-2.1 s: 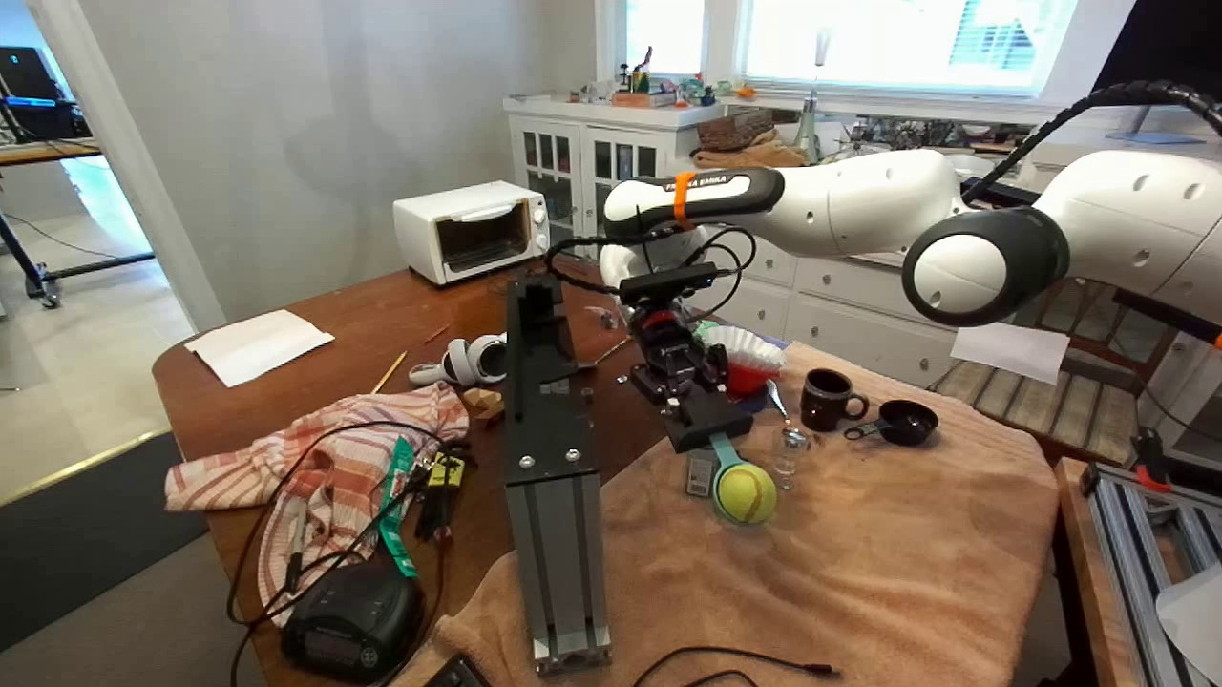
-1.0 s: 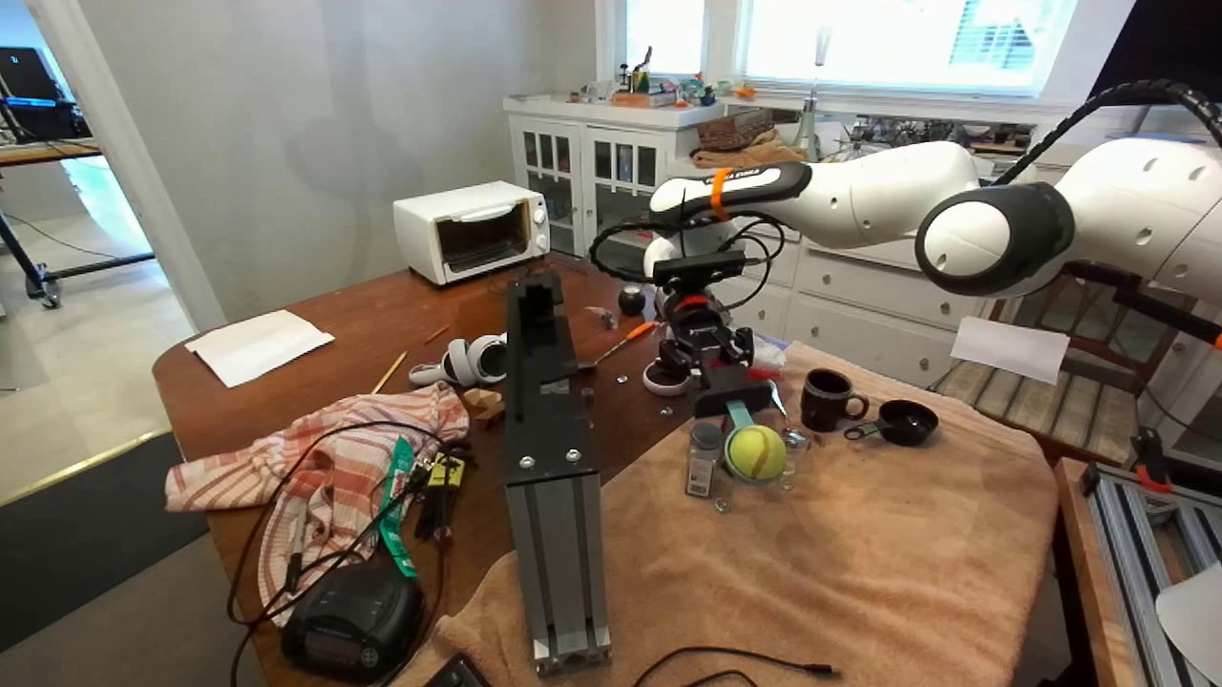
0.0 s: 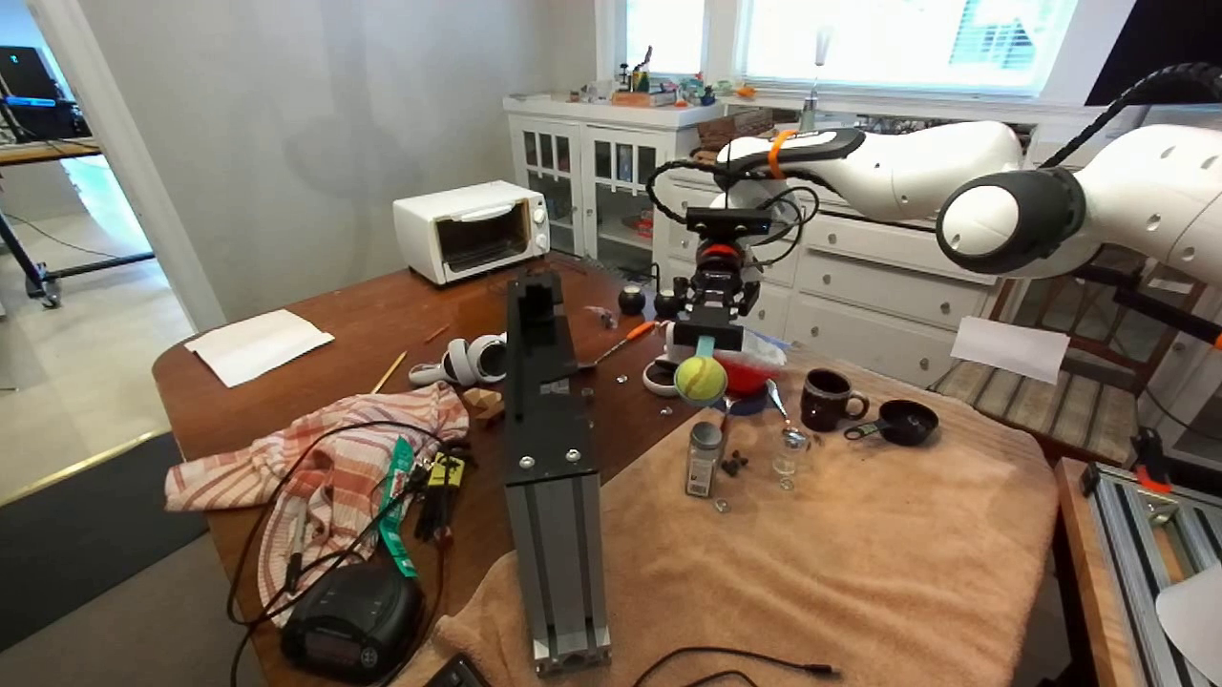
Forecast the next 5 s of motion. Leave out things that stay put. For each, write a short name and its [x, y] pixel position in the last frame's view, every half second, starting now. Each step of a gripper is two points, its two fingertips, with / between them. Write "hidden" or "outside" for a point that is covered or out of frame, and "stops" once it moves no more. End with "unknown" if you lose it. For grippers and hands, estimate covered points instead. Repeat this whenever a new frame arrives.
yellow tennis ball: [701, 380] [736, 400] [773, 395] [776, 385] [783, 386] [781, 389] [779, 388] [780, 384] [774, 366] [737, 336] [682, 302]
teal scoop with black handle block: [703, 363] [736, 381] [773, 376] [776, 368] [781, 367] [779, 368] [779, 368] [780, 365] [776, 349] [747, 324] [703, 294]
gripper: [725, 331]/[697, 329] [754, 348]/[726, 349] [787, 342]/[759, 343] [790, 333]/[762, 334] [795, 332]/[768, 334] [793, 333]/[765, 336] [792, 334]/[765, 336] [795, 330]/[768, 332] [797, 322]/[770, 323] [779, 300]/[753, 301] [734, 288]/[715, 286]

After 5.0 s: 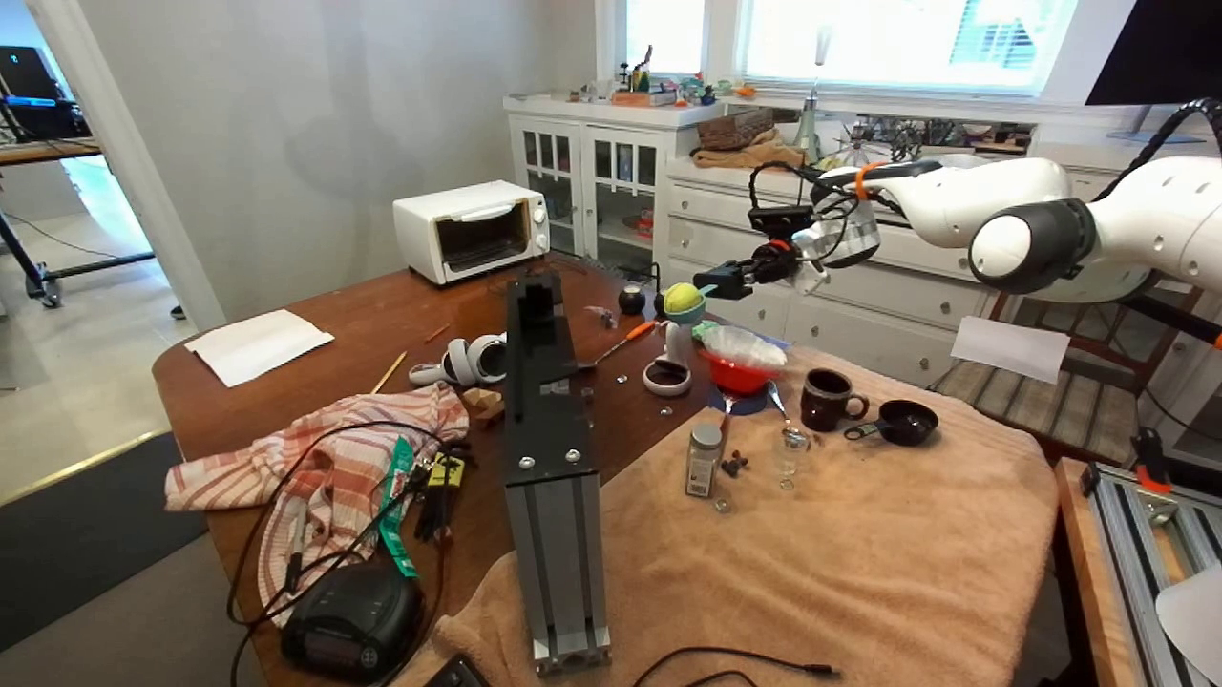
yellow tennis ball: [682, 302] [691, 286] [706, 269] [715, 272] [729, 290] [744, 302] [753, 308] [758, 305] [757, 286] stops
teal scoop with black handle block: [703, 294] [712, 278] [727, 261] [734, 258] [747, 271] [759, 282] [766, 285] [770, 282] [770, 261] stops
gripper: [734, 288]/[715, 286] [735, 275]/[718, 272] [758, 252]/[741, 249] [763, 247]/[748, 242] [773, 257]/[758, 253] [784, 265]/[768, 262] [791, 269]/[773, 265] [796, 264]/[776, 260] [795, 244]/[776, 239] [792, 231]/[773, 226] [790, 236]/[770, 231]

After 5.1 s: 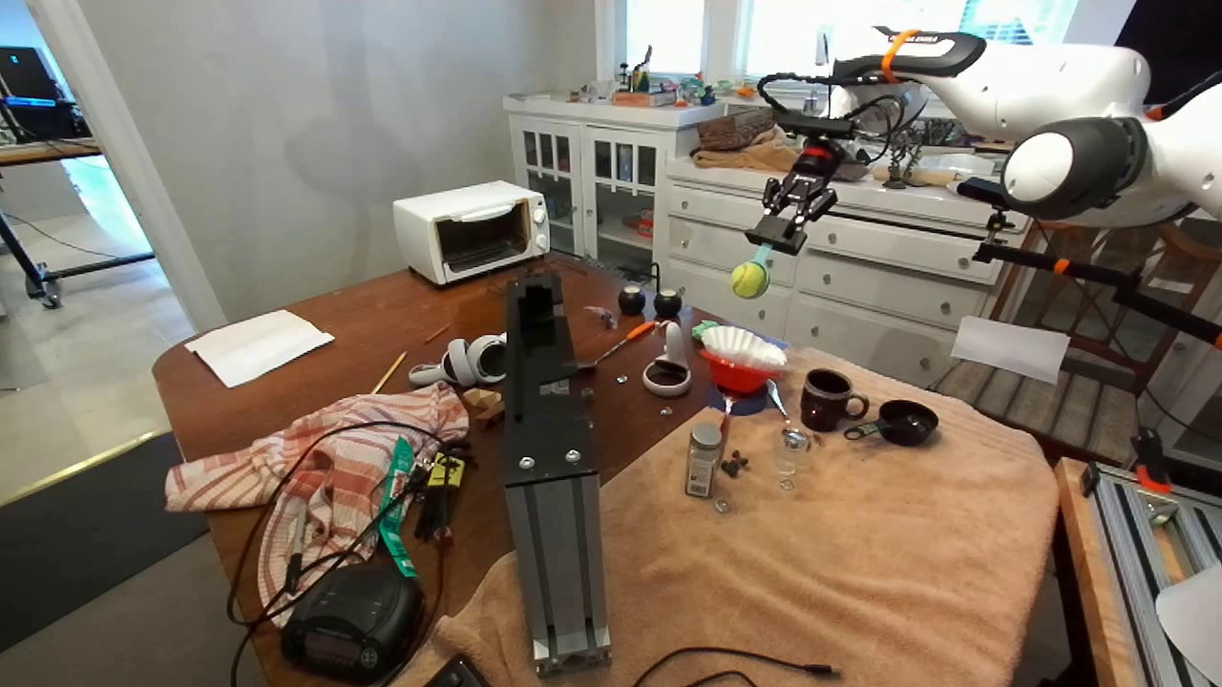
yellow tennis ball: [748, 281] [754, 284] [760, 287] [764, 271] [772, 249] [765, 247] [752, 252] [732, 250] [738, 262] [735, 334] hidden
teal scoop with black handle block: [764, 256] [768, 258] [772, 261] [775, 242] [781, 220] [773, 217] [762, 221] [741, 221] [749, 224] stops
white paper coffee filter: [743, 349] [743, 349] [743, 349] [743, 349] [743, 349] [743, 349] [743, 349] [743, 349] [743, 349] [743, 349] [723, 322]
gripper: [788, 237]/[768, 232] [789, 248]/[769, 243] [796, 246]/[774, 241] [797, 220]/[774, 215] [808, 192]/[782, 187] [798, 189]/[771, 185] [785, 196]/[759, 191] [766, 197]/[742, 191] stops

